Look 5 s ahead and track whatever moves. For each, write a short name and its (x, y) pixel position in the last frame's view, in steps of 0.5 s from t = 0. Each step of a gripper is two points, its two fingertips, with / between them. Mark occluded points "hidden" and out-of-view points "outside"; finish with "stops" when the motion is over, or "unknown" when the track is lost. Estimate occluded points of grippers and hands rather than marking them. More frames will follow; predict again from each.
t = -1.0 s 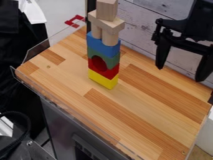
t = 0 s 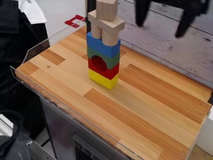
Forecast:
natural wooden cube: (107, 9) (107, 9) (107, 9) (107, 9) (108, 9) (109, 8) (114, 3) (141, 25) (178, 68) (174, 90) (164, 108)
black robot gripper: (139, 26)/(178, 37) (114, 9)/(151, 18) outside (89, 0)/(123, 7) (94, 4)/(122, 9) (95, 5)/(116, 8) (96, 2)/(116, 6) outside (168, 64)/(188, 72) (164, 86)/(183, 96) (154, 105)/(173, 115)

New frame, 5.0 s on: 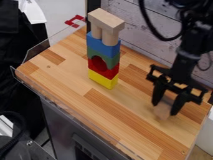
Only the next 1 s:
black robot gripper: (154, 105)/(173, 115) (156, 89)/(179, 101) (158, 73)/(186, 87)

